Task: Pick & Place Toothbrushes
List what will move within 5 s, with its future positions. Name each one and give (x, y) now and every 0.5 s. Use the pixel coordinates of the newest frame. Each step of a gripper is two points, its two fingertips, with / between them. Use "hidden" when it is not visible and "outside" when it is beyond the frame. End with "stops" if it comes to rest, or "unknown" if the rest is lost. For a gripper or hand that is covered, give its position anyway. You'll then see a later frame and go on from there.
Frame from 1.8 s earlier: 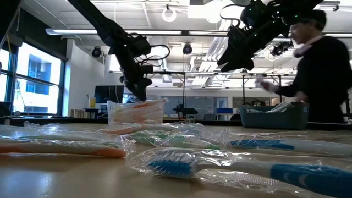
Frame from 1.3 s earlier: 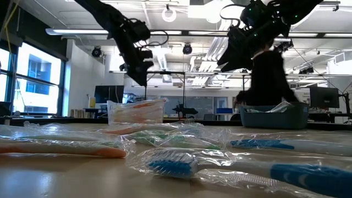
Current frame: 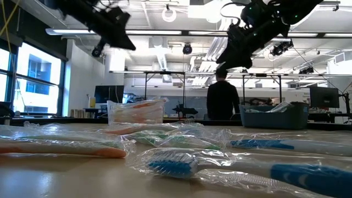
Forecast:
robot's left gripper: (136, 50)/(136, 50) (125, 44)/(125, 44) (126, 35)/(126, 35) (129, 20)/(129, 20) (115, 12)/(115, 12) (110, 10)/(110, 10) (111, 12)/(111, 12) (111, 12)/(111, 12) (110, 19)/(110, 19) stops
robot's right gripper: (216, 64)/(220, 69) (213, 59)/(217, 65) (211, 56)/(213, 61) (209, 52)/(212, 58) (203, 42)/(205, 49) (190, 31)/(190, 41) (190, 32)/(188, 46) (188, 79)/(185, 91) (183, 111)/(182, 116) (188, 125)/(188, 127) (192, 135)/(194, 134)

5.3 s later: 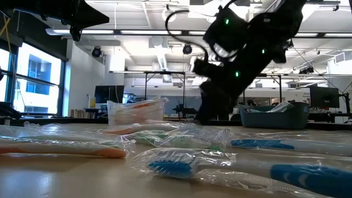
wrapped blue toothbrush: (177, 126) (177, 126) (177, 126) (178, 126) (178, 126) (179, 104) (177, 61) (175, 34) (171, 19) (171, 16) (171, 16)
robot's left gripper: (110, 20)/(110, 20) (109, 21)/(109, 21) (109, 22)/(109, 22) (109, 22)/(109, 22) (109, 22)/(109, 22) (109, 22)/(109, 22) (112, 27)/(112, 26) (129, 19)/(131, 12) (143, 13)/(145, 7) (153, 10)/(155, 5) (160, 9)/(162, 3)
robot's right gripper: (193, 125)/(195, 124) (185, 97)/(188, 99) (179, 104)/(186, 107) (181, 134)/(188, 134) (187, 136)/(189, 135) (187, 109)/(187, 109) (191, 57)/(192, 57) (185, 37)/(185, 38) (183, 25)/(183, 26) stops

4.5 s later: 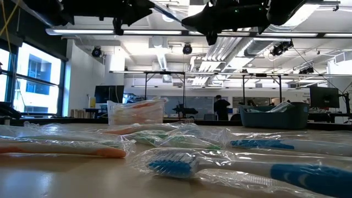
wrapped blue toothbrush: (171, 16) (171, 16) (172, 16) (172, 16) (166, 16) (146, 13) hidden hidden hidden hidden hidden
robot's left gripper: (153, 10)/(155, 5) (160, 9)/(162, 3) (162, 5)/(163, 3) (163, 4)/(163, 3) outside (134, 6)/(134, 4) (132, 4)/(132, 1) outside outside outside outside
robot's right gripper: (182, 23)/(182, 23) (182, 24)/(182, 25) (183, 26)/(183, 26) (182, 23)/(183, 29) (205, 13)/(205, 25) (209, 46)/(213, 54) (202, 72)/(206, 79) (199, 72)/(203, 79) (199, 71)/(203, 78) (198, 71)/(203, 78) (197, 68)/(202, 76)

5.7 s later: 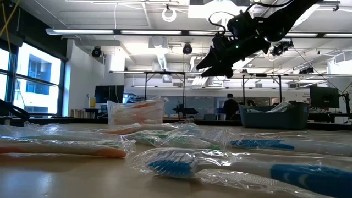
robot's left gripper: outside outside outside outside (52, 3)/outside (81, 30)/(93, 21) (107, 36)/(116, 28) (127, 59)/(130, 56) (134, 92)/(132, 93) (139, 107)/(134, 108) (129, 121)/(122, 123)
robot's right gripper: (197, 68)/(202, 76) (197, 68)/(202, 76) (197, 68)/(202, 76) (197, 68)/(201, 75) (195, 63)/(199, 70) (194, 58)/(196, 66) (195, 60)/(197, 68) (204, 60)/(206, 68) (215, 64)/(217, 71) (221, 70)/(222, 78) (221, 70)/(222, 78)

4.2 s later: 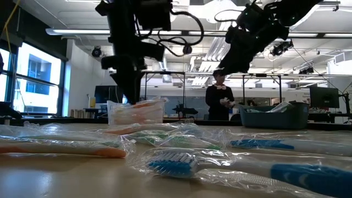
wrapped green toothbrush: (140, 127) (140, 127) (140, 127) (140, 127) (139, 127) (143, 117) (156, 98) (167, 90) (169, 49) (170, 35) (170, 34)
robot's left gripper: (136, 101)/(134, 103) (139, 111)/(132, 112) (132, 125)/(125, 127) (134, 136)/(127, 139) (130, 138)/(128, 138) (119, 121)/(118, 121) (151, 103)/(151, 102) (162, 97)/(162, 97) (161, 66)/(161, 65) (168, 45)/(168, 44) (169, 43)/(169, 42)
robot's right gripper: (219, 67)/(220, 75) (221, 70)/(222, 78) (222, 72)/(224, 79) (222, 72)/(224, 79) (222, 73)/(224, 79) (227, 76)/(228, 81) (237, 65)/(236, 71) (236, 60)/(236, 69) (228, 48)/(227, 59) (201, 15)/(197, 30) (174, 25)/(172, 41)

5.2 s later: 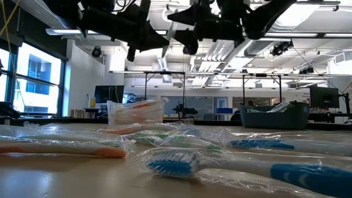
wrapped green toothbrush: (171, 34) (171, 35) (171, 36) (183, 41) (226, 61) (257, 80) (263, 94) (264, 106) (264, 108) stops
robot's left gripper: (168, 45)/(169, 44) (168, 45)/(169, 45) (167, 48)/(169, 43) (165, 50)/(170, 40) (164, 49)/(170, 39) (164, 48)/(170, 39) (165, 49)/(170, 39) (165, 49)/(170, 39) (164, 49)/(170, 40) (164, 49)/(170, 40) (165, 45)/(171, 35)
robot's right gripper: (168, 18)/(167, 32) (167, 23)/(167, 26) (167, 26)/(167, 27) (176, 34)/(176, 35) (221, 57)/(221, 58) (252, 80)/(252, 80) (256, 99)/(256, 99) (264, 108)/(264, 107) (261, 103)/(262, 101) (248, 78)/(249, 77) (217, 32)/(218, 37)

